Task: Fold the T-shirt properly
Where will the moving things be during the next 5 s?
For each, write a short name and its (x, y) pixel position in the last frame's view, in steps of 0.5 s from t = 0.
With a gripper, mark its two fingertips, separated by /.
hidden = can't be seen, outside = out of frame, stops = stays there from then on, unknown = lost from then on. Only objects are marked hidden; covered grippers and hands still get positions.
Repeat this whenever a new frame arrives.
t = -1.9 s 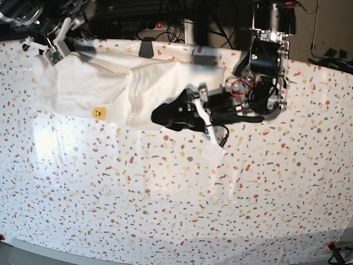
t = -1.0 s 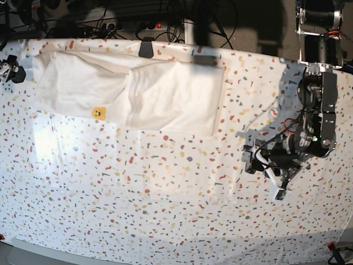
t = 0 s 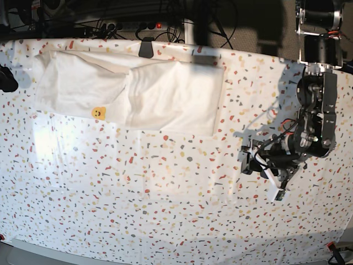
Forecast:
white T-shirt: (132, 92) (132, 92) (132, 92) (133, 92) (134, 92) (138, 92) (130, 108) (130, 119) (135, 127) (145, 122) (155, 119)
robot's right gripper: (11, 95)/(7, 91) (13, 99)/(7, 92) (44, 91)/(36, 84) (64, 87)/(55, 84) (66, 91)/(59, 87) (64, 88)/(62, 87) (52, 123)/(51, 122) (49, 159)/(49, 159) (72, 171)/(71, 170) (117, 150)/(117, 149) (134, 147)/(133, 147)

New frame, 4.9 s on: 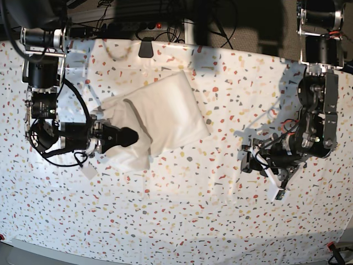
white T-shirt: (153, 119) (162, 116) (163, 116) (168, 113) (174, 110) (178, 107) (181, 106) (185, 105) (187, 105) stops
robot's left gripper: (259, 171)/(243, 167) (259, 171)/(243, 167) (259, 171)/(243, 167) (259, 171)/(243, 167) (259, 171)/(243, 167) (259, 171)/(243, 167) (259, 171)/(243, 167) (259, 171)/(243, 167) (259, 171)/(243, 167) (232, 175)/(218, 166) (221, 162)/(206, 151)
robot's right gripper: (131, 148)/(130, 148) (151, 140)/(150, 140) (152, 141)/(151, 141) (170, 131)/(164, 132) (179, 136)/(174, 138) (181, 136)/(176, 138) (197, 138)/(193, 139) (195, 141)/(189, 144) (198, 133)/(193, 134) (198, 150)/(194, 152) (127, 169)/(118, 170)

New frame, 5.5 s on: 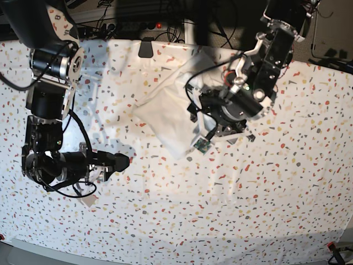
white T-shirt: (189, 104) (189, 104) (189, 104) (190, 103) (191, 105) (189, 114) (176, 129) (169, 139) (170, 143) (170, 138) (169, 133)
robot's left gripper: (208, 132)/(192, 119) (247, 147)/(228, 137) (222, 113)/(202, 101) (182, 76)/(165, 61) (183, 66)/(168, 54) (193, 88)/(179, 76) (200, 114)/(186, 102) (203, 124)/(189, 112) (213, 129)/(199, 118) (213, 129)/(199, 118) (219, 141)/(205, 129)
robot's right gripper: (124, 171)/(114, 171) (124, 172)/(115, 173) (161, 177)/(150, 181) (195, 197)/(183, 203) (219, 182)/(207, 188) (182, 160)/(171, 164) (163, 152)/(154, 154) (131, 155)/(123, 157) (129, 171)/(119, 174) (128, 147)/(118, 151) (134, 124)/(127, 126)

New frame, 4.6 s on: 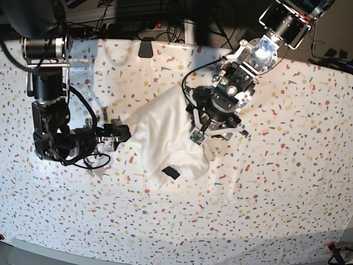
white T-shirt: (170, 136) (168, 132) (168, 131) (179, 136) (201, 144) (209, 147) (209, 147) (186, 136) (170, 125) (166, 121) (166, 121)
robot's left gripper: (213, 130)/(199, 118) (220, 143)/(207, 131) (225, 172)/(210, 161) (168, 151)/(153, 135) (223, 148)/(209, 138) (200, 171)/(183, 159) (202, 176)/(186, 165) (167, 153)/(152, 142) (147, 122)/(136, 108) (131, 167)/(116, 149) (253, 195)/(234, 189)
robot's right gripper: (130, 138)/(120, 141) (135, 126)/(127, 128) (98, 135)/(90, 136) (68, 135)/(59, 137) (70, 136)/(61, 138) (70, 138)/(61, 140) (70, 138)/(61, 139) (83, 139)/(74, 141) (82, 141)/(73, 143) (82, 157)/(74, 158) (82, 171)/(73, 172)

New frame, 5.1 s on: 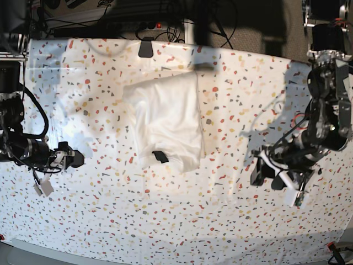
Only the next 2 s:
robot's left gripper: (269, 188)/(251, 183) (284, 129)/(269, 122) (285, 79)/(270, 71) (285, 20)/(272, 14) outside
robot's right gripper: (85, 168)/(76, 171) (82, 130)/(72, 135) (68, 77)/(57, 83) (90, 28)/(79, 31) outside

